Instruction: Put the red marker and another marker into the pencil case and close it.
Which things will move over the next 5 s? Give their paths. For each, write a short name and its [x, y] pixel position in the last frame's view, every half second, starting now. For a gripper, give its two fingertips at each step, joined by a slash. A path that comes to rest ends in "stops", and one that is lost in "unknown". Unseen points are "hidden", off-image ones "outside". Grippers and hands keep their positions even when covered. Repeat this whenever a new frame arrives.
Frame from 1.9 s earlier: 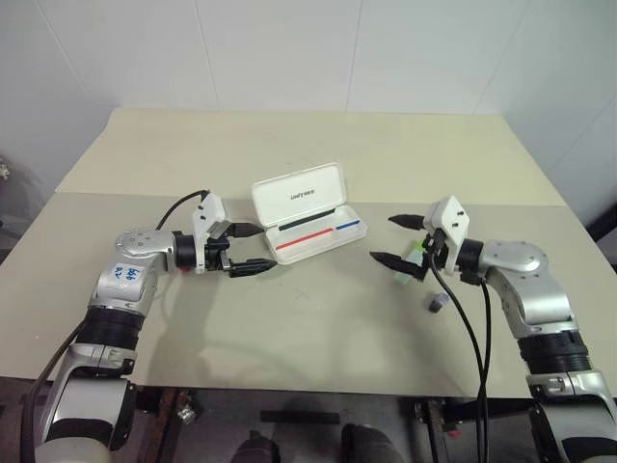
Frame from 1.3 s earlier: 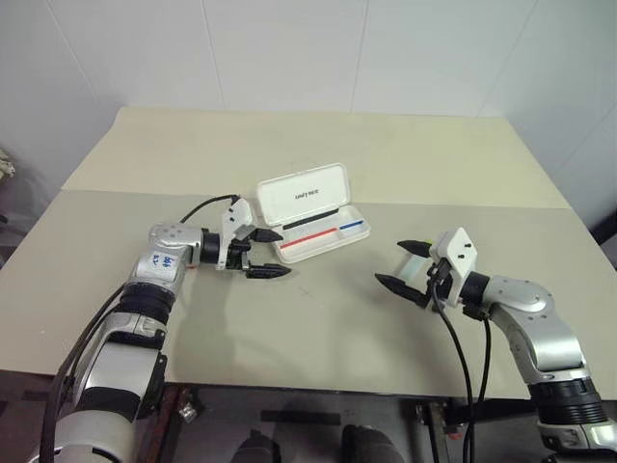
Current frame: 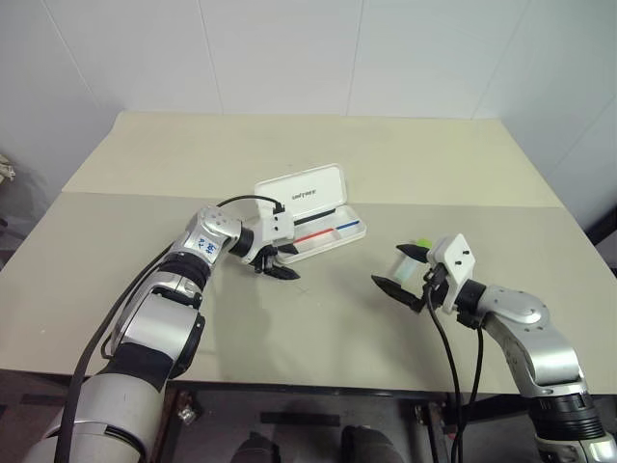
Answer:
white pencil case: [308, 214] [314, 211] [296, 227] [315, 255] [324, 279] stops
left gripper: [299, 252]/[300, 277] [295, 253]/[297, 263] [272, 271]/[274, 279] [280, 300]/[281, 309] [285, 322]/[285, 330] [289, 308]/[284, 349] [292, 286]/[296, 336] [237, 250]/[255, 286] [172, 233]/[201, 252] [196, 243]/[220, 261] [205, 246]/[214, 253]
right gripper: [395, 246]/[371, 277] [394, 236]/[372, 267] [404, 222]/[385, 256] [403, 236]/[392, 276] [403, 235]/[389, 275] [401, 235]/[388, 272] [397, 235]/[385, 273] [393, 236]/[382, 274] [388, 236]/[377, 275] [389, 244]/[382, 284] [392, 250]/[386, 290]

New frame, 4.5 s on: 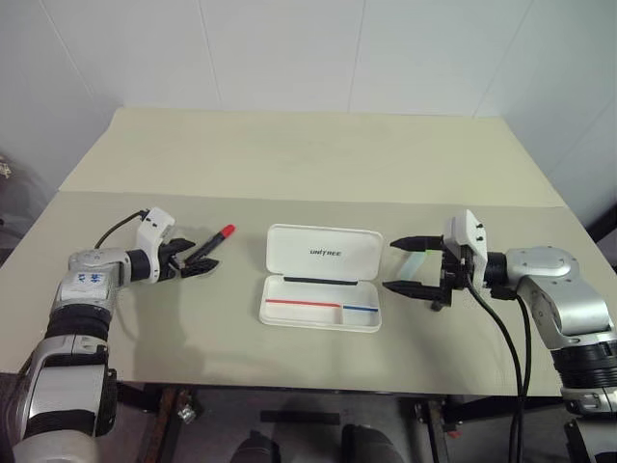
black marker with red cap: [209, 247] [209, 247] [227, 233] [303, 237] [327, 277] [327, 289] [324, 285] stops
highlighter with green cap: [415, 261] [415, 261] [415, 261] [415, 261] [415, 261] [415, 261] [415, 261] [415, 261] [415, 261] [414, 261] [411, 249]
left gripper: [196, 243]/[220, 261] [205, 246]/[214, 253] [218, 231]/[227, 241] [291, 234]/[294, 247] [315, 271]/[317, 285] [324, 274]/[325, 297] [334, 273]/[334, 313] [309, 261]/[316, 308] [264, 246]/[271, 296] [254, 246]/[259, 296] [249, 246]/[254, 296]
right gripper: [389, 244]/[382, 284] [392, 250]/[386, 290] [392, 251]/[385, 291] [389, 254]/[384, 296] [391, 257]/[382, 298] [393, 257]/[381, 297] [392, 248]/[378, 287] [416, 241]/[386, 267] [425, 248]/[383, 260] [426, 252]/[388, 257] [421, 242]/[394, 244]

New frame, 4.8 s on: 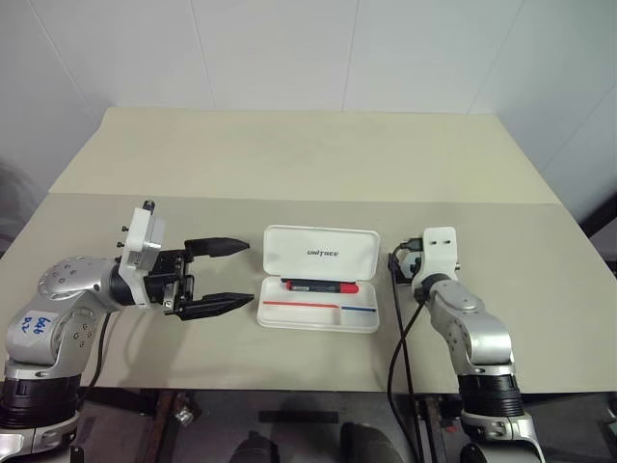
highlighter with green cap: [414, 261] [408, 230] [403, 198] [367, 225] [322, 277] [294, 304] [293, 304] [300, 309] [303, 313] stops
left gripper: [250, 246]/[255, 296] [249, 246]/[253, 296] [248, 246]/[252, 296] [218, 259]/[222, 309] [188, 268]/[191, 316] [177, 270]/[180, 318] [179, 265]/[182, 313] [179, 262]/[183, 310] [186, 257]/[190, 305] [199, 248]/[203, 295] [213, 239]/[216, 285]
right gripper: [424, 254]/[393, 256] [417, 223]/[394, 227] [411, 193]/[395, 198] [372, 219]/[360, 232] [324, 267]/[316, 287] [294, 292]/[290, 314] [291, 293]/[288, 314] [291, 289]/[289, 324] [325, 282]/[318, 324] [393, 273]/[373, 307] [440, 269]/[414, 294]

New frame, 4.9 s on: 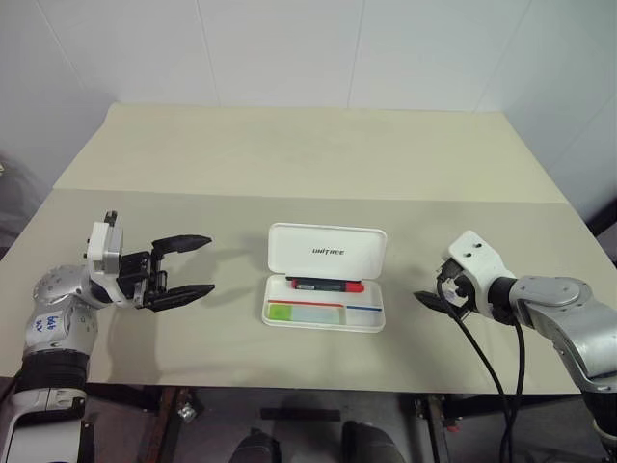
small purple-grey eraser: [440, 302] [440, 302] [440, 302] [440, 302] [440, 302] [440, 302] [440, 302] [440, 302] [436, 295] [403, 269] [384, 281]
left gripper: [212, 239]/[215, 286] [217, 239]/[219, 285] [221, 238]/[224, 285] [225, 237]/[227, 283] [224, 238]/[227, 284] [221, 242]/[225, 289] [219, 246]/[223, 294] [216, 250]/[219, 300] [213, 252]/[217, 303] [215, 252]/[219, 303] [221, 242]/[224, 292]
right gripper: [439, 268]/[414, 293] [443, 274]/[417, 297] [448, 279]/[421, 301] [435, 269]/[407, 292] [414, 243]/[391, 274] [421, 242]/[418, 282] [426, 259]/[444, 301] [424, 277]/[451, 314] [428, 287]/[444, 302] [401, 264]/[404, 275] [384, 275]/[384, 288]

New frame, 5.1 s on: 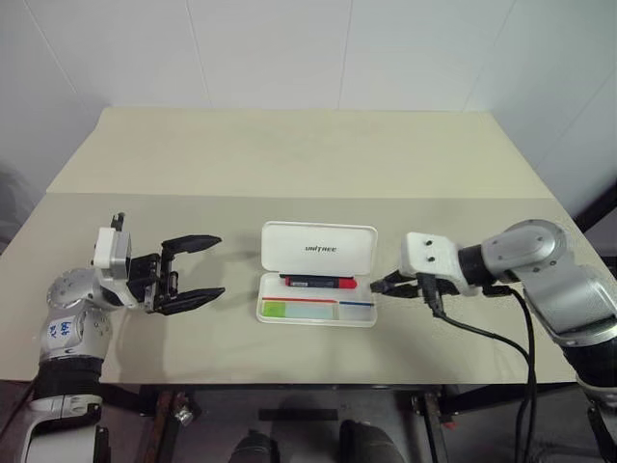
white pencil case: [322, 277] [322, 277] [322, 277] [322, 277] [322, 277] [322, 277] [322, 277] [322, 277] [322, 277] [322, 280] [322, 292]
small purple-grey eraser: [382, 286] [364, 303] [354, 310] stops
left gripper: [222, 239]/[226, 289] [226, 254]/[228, 302] [225, 258]/[227, 308] [223, 256]/[224, 307] [222, 255]/[225, 305] [212, 226]/[218, 274] [222, 203]/[229, 243] [235, 216]/[238, 235] [251, 225]/[251, 229] [274, 229]/[274, 234] [297, 257]/[297, 262]
right gripper: [381, 280]/[382, 293] [361, 296]/[365, 310] [351, 302]/[356, 317] [348, 294]/[355, 326] [337, 281]/[344, 324] [351, 249]/[353, 291] [352, 259]/[353, 308] [353, 252]/[350, 303] [358, 246]/[350, 295] [376, 247]/[366, 293] [391, 241]/[383, 285]

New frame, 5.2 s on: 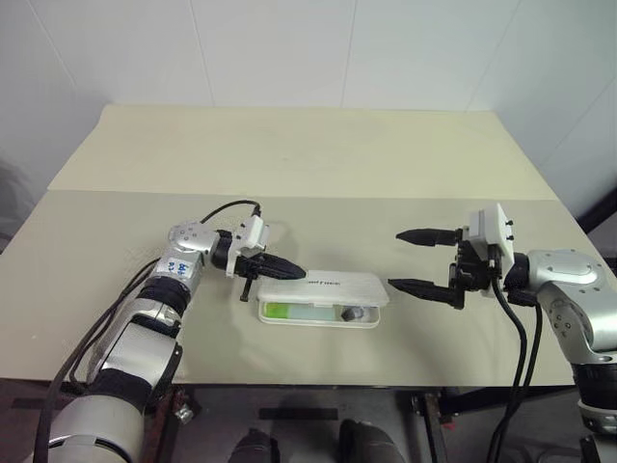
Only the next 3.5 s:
left gripper: [306, 272]/[305, 277] [318, 287]/[316, 291] [327, 297]/[325, 302] [327, 297]/[324, 302] [316, 284]/[314, 288] [300, 262]/[300, 266] [267, 251]/[267, 268] [218, 253]/[220, 302]
right gripper: [395, 236]/[388, 281] [395, 239]/[388, 284] [393, 242]/[386, 286] [394, 240]/[387, 285] [392, 239]/[385, 283] [387, 236]/[381, 281] [386, 233]/[381, 276] [389, 221]/[386, 263]

